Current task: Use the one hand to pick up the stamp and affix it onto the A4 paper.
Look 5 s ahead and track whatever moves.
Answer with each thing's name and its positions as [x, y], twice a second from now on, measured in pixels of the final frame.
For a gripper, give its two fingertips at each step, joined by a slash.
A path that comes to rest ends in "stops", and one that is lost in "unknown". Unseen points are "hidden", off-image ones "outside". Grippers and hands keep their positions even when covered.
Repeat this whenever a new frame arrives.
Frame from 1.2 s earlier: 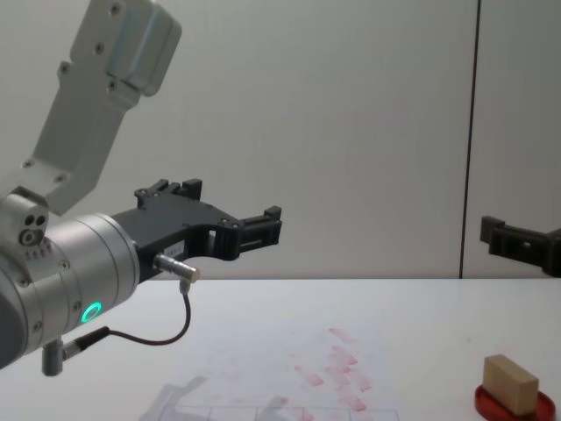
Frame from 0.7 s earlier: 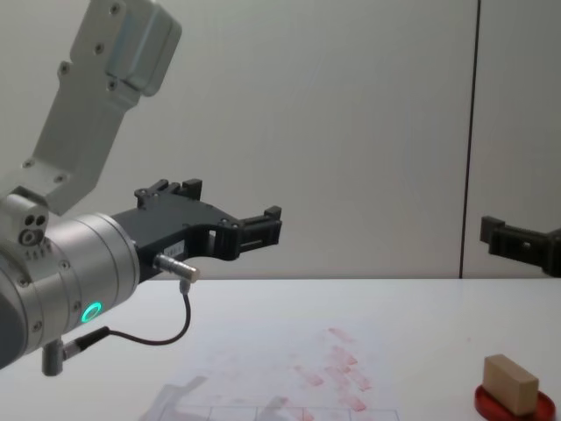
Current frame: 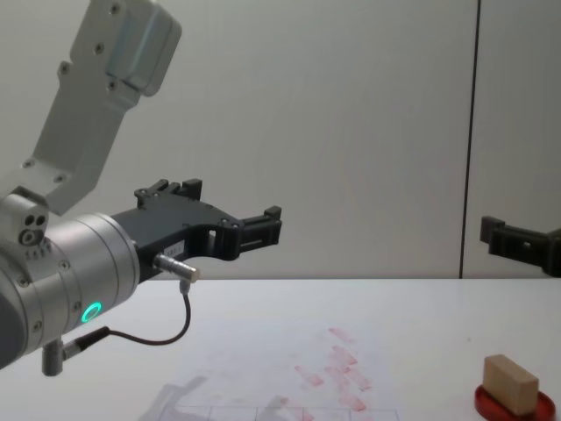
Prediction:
wooden block stamp: [510, 384] [510, 384] [510, 384] [510, 384] [511, 385] [516, 387] [531, 393] [503, 343] [443, 312] [363, 335] [326, 374]
round red ink pad: [515, 404] [515, 404] [515, 404] [515, 404] [515, 404] [519, 404] [533, 406] [535, 403] [535, 401] [535, 401] hidden
right gripper: [486, 229]/[559, 219] [485, 233]/[559, 224] [478, 283]/[552, 272] [471, 333]/[543, 321] [478, 365]/[532, 355] [494, 382]/[524, 377] [507, 389]/[540, 382] [482, 338]/[514, 333] [424, 306]/[455, 301] [345, 331]/[374, 325] [306, 370]/[336, 363]

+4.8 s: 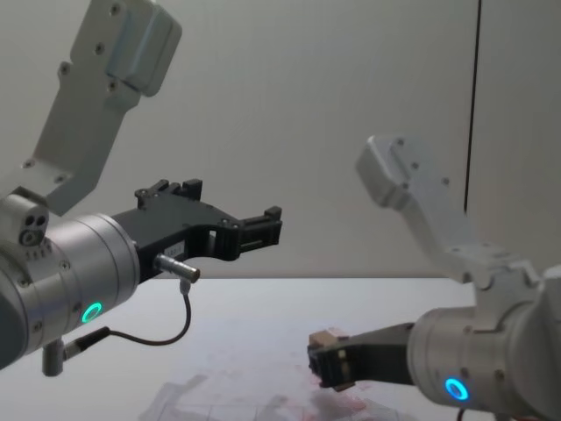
wooden block stamp: [331, 360] [321, 382] [316, 383] [315, 339] [351, 254] [420, 288] [483, 323] [516, 362] [528, 379] stops
white paper with red marks: [280, 374] [279, 374] [275, 374] [274, 364] [276, 368] stops
right gripper: [312, 356]/[342, 349] [301, 378]/[331, 370] [295, 380]/[325, 372] [295, 335]/[325, 329] [331, 251]/[361, 246] [400, 284]/[431, 279] [462, 319]/[494, 314] [494, 358]/[525, 352] [501, 372]/[539, 366] [482, 352]/[552, 340] [466, 310]/[556, 295]

